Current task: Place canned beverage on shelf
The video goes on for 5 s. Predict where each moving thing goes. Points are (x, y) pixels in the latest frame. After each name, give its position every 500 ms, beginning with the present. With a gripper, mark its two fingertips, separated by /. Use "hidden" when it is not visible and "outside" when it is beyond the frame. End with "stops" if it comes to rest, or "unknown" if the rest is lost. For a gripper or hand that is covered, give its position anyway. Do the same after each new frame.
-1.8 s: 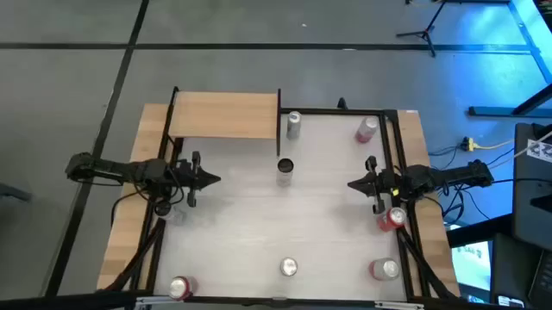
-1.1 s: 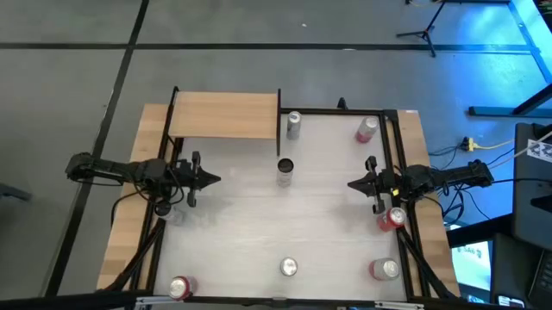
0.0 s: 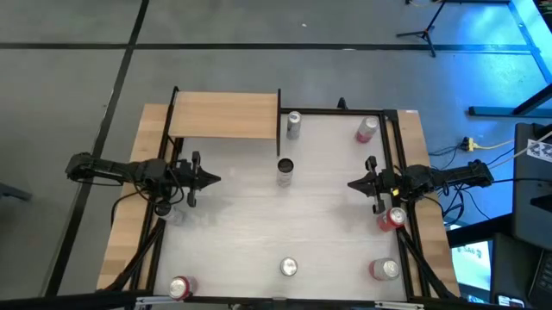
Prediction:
robot's left gripper: (221, 179)/(221, 179) (221, 179)/(221, 179) (220, 172)/(220, 172) (210, 159)/(210, 159) (224, 157)/(224, 157) (262, 157)/(262, 157) (281, 140)/(284, 149) (289, 135)/(293, 152) (288, 134)/(294, 154) (288, 140)/(295, 162) (287, 137)/(296, 157)
robot's right gripper: (348, 185)/(348, 185) (348, 185)/(348, 185) (348, 185)/(348, 185) (348, 185)/(348, 185) (350, 181)/(350, 181) (350, 177)/(350, 177) (352, 177)/(352, 175) (353, 176)/(354, 162) stops

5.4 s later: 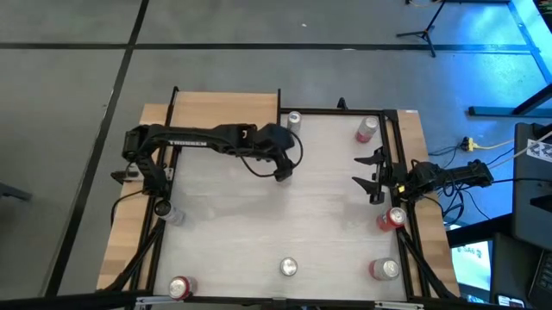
tall silver can with black lid: (285, 172) (285, 172) (286, 173) (290, 176) (289, 175) (289, 174) hidden hidden hidden hidden (185, 86)
robot's left gripper: (288, 145)/(296, 165) (284, 151)/(291, 171) (286, 154)/(293, 174) (290, 157)/(295, 178) (287, 161)/(290, 182) (291, 163)/(294, 180) (290, 165)/(292, 177) (266, 141)/(272, 154) (223, 102)/(235, 111) (196, 79)/(209, 86) (182, 74)/(195, 79)
robot's right gripper: (352, 178)/(354, 161) (352, 178)/(354, 161) (352, 178)/(354, 161) (351, 178)/(353, 161) (351, 179)/(353, 161) (351, 179)/(353, 161) (353, 177)/(355, 159) (365, 163)/(368, 146) (369, 154)/(375, 137) (370, 152)/(377, 136) (372, 151)/(380, 134)

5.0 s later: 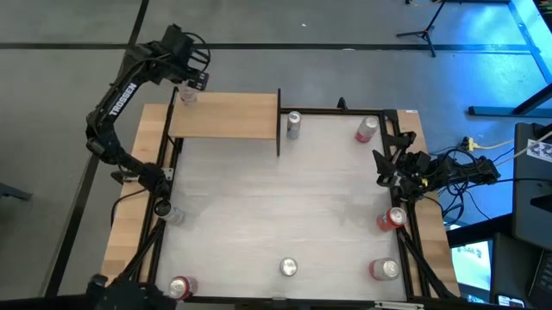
robot's left gripper: (182, 74)/(195, 79) (181, 75)/(194, 79) (180, 74)/(193, 79) (179, 73)/(194, 79) (179, 73)/(194, 80) (175, 68)/(191, 75) (198, 75)/(211, 86) (202, 113)/(213, 125) (203, 134)/(213, 148) (199, 161)/(208, 175) (188, 184)/(197, 197)
robot's right gripper: (372, 151)/(380, 134) (372, 151)/(380, 134) (372, 151)/(380, 134) (372, 151)/(380, 134) (372, 151)/(380, 134) (372, 152)/(380, 135) (372, 153)/(380, 135) (369, 163)/(372, 144) (338, 174)/(340, 155) (311, 180)/(315, 161) (310, 180)/(313, 161)

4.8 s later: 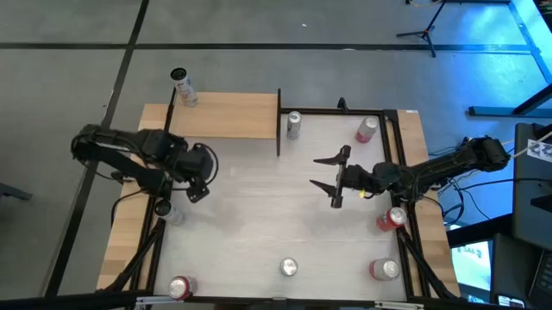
tall silver can with black lid: (169, 213) (169, 213) (169, 213) hidden hidden hidden hidden (174, 212) (188, 208) (199, 204) (200, 205)
robot's left gripper: (194, 175)/(202, 189) (176, 194)/(188, 206) (169, 194)/(180, 205) (167, 196)/(176, 209) (157, 199)/(167, 212) (154, 203)/(164, 216) (156, 204)/(164, 214) (164, 201)/(172, 211) (178, 197)/(186, 207) (189, 193)/(197, 204) (192, 194)/(201, 207)

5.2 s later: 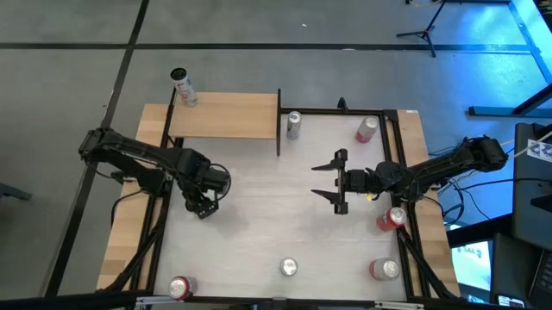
tall silver can with black lid: (200, 206) (198, 207) (198, 208) (198, 208) (198, 208) (198, 208) (198, 208) (198, 208) (198, 208) (199, 206) (203, 172)
robot's left gripper: (193, 197)/(201, 210) (198, 191)/(206, 204) (198, 186)/(205, 201) (203, 180)/(213, 202) (194, 183)/(205, 204) (183, 187)/(193, 208) (186, 190)/(194, 211) (189, 193)/(197, 214) (192, 194)/(200, 214) (196, 197)/(201, 210) (197, 166)/(202, 180)

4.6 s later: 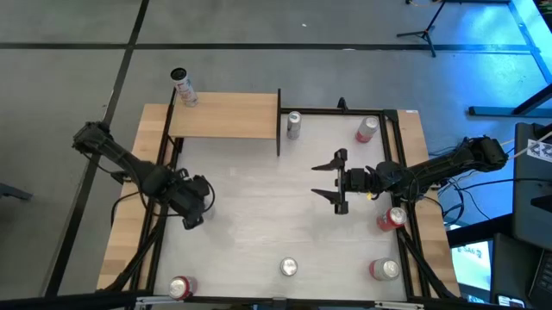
tall silver can with black lid: (199, 206) (204, 164) (198, 123) (190, 103) (185, 103) (182, 107) stops
robot's left gripper: (197, 195)/(202, 207) (198, 158)/(203, 172) (192, 115)/(201, 128) (178, 93)/(189, 103) (177, 99)/(188, 108) (174, 103)/(185, 112) (173, 104)/(185, 115) (173, 103)/(185, 115) (172, 102)/(186, 115) (169, 95)/(184, 108) (171, 86)/(187, 98)

